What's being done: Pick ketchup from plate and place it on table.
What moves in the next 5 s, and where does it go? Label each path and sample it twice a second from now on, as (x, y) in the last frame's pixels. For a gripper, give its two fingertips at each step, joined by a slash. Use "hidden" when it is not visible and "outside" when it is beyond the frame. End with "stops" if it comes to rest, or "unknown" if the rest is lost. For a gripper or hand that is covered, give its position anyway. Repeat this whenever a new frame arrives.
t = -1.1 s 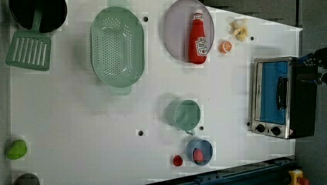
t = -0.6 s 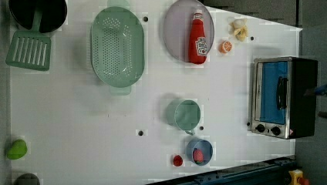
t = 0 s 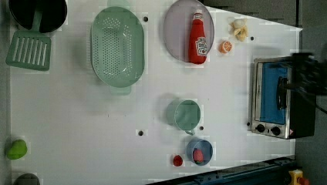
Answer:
red ketchup bottle: (198, 40) (198, 40) (198, 40) (198, 40) (199, 37) (201, 34) (204, 34) (242, 29) (293, 41) (267, 86) (240, 96)
black robot gripper: (269, 65)/(281, 86) (232, 61)/(246, 77) (203, 56)/(218, 66) (196, 45)/(210, 50) (188, 43)/(199, 46) (190, 41)/(197, 43) (192, 41)/(199, 43) (227, 35)/(235, 39) (275, 49)/(281, 52) (251, 91)/(258, 93) (227, 101)/(234, 102)

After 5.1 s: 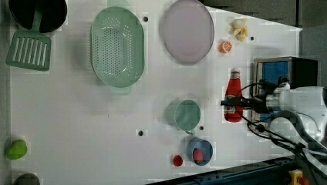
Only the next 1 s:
red ketchup bottle: (234, 98) (225, 99) (217, 99)
black robot gripper: (221, 103)/(228, 104) (236, 95)/(246, 102) (251, 87)/(264, 101)

